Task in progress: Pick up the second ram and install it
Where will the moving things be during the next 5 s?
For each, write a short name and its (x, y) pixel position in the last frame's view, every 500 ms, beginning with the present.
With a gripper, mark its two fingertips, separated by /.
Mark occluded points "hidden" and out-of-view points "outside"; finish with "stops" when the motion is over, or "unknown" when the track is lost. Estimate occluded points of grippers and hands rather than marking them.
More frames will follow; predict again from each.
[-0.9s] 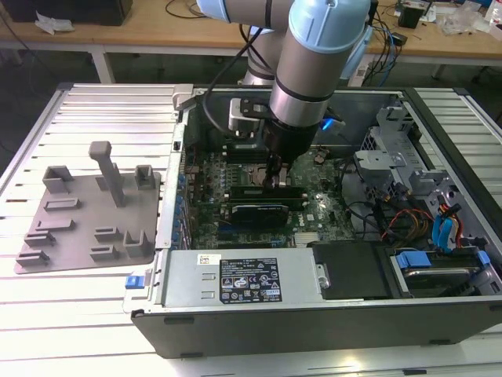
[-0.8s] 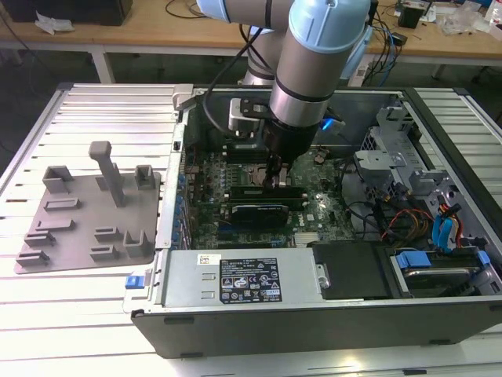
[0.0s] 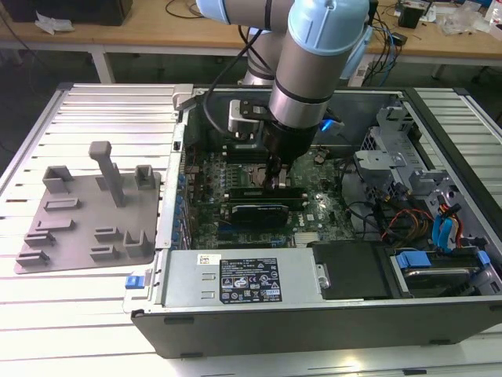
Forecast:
gripper: (265, 198)/(265, 199) (265, 198)/(265, 199) (265, 198)/(265, 199) (264, 198)/(264, 198) (264, 199)/(264, 200) (264, 200)/(265, 200) (265, 191)/(266, 194) (267, 183)/(267, 183) (271, 183)/(271, 183) (274, 183)/(274, 183) (284, 187)/(284, 187)

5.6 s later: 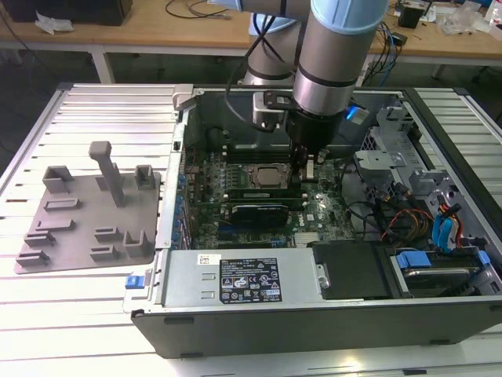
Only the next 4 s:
gripper: (290, 193)/(290, 193) (289, 201)/(289, 201) (289, 198)/(289, 198) (267, 198)/(267, 198) (249, 199)/(249, 199) (245, 199)/(245, 199) (261, 191)/(261, 191) (263, 179)/(263, 179) (263, 179)/(263, 179)

